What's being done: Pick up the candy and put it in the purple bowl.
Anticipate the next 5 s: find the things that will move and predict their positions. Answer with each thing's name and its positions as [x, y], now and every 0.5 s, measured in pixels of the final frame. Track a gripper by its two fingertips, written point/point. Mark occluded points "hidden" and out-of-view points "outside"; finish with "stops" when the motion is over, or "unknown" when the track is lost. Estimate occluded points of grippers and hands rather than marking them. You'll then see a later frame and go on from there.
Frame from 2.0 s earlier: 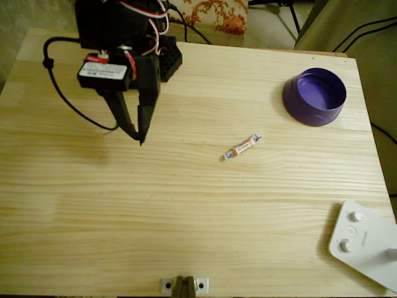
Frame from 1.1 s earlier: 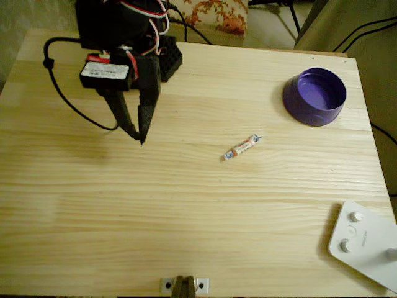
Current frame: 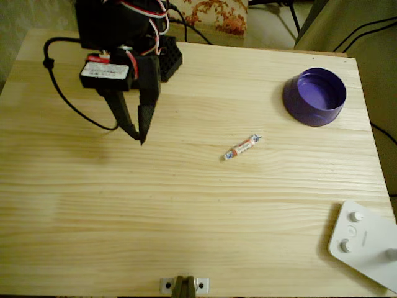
gripper: [141, 143]/[141, 143] [140, 141]/[140, 141] [140, 145]/[140, 145] [182, 122]/[182, 122] [225, 124]/[225, 124] [242, 120]/[246, 127] [245, 131]/[254, 141] [232, 130]/[246, 145] [235, 129]/[250, 145] [237, 137]/[251, 152] [234, 137]/[248, 153]

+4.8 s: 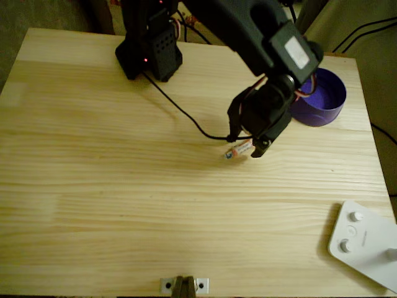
wrapped candy: [243, 147] [243, 147] [243, 147] [243, 147] [244, 147] [253, 146] [289, 125] [338, 48] [341, 51] [334, 62] [325, 77]
gripper: [235, 137]/[249, 153] [233, 137]/[247, 154] [233, 140]/[242, 152] [238, 139]/[245, 148] [243, 143]/[247, 148] [251, 146]/[253, 152] [287, 126]/[288, 132] [335, 52]/[338, 57] [355, 35]/[359, 40] [322, 73]/[326, 77] [324, 76]/[328, 80]

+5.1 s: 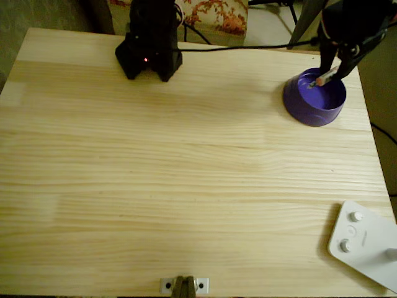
wrapped candy: [327, 76] [323, 99] stops
gripper: [326, 75]/[331, 80] [326, 77]/[336, 87] [327, 81]/[331, 86] [300, 74]/[300, 74] [226, 115]/[226, 115] [157, 137]/[157, 137] [139, 138]/[139, 138] [145, 143]/[145, 143] stops

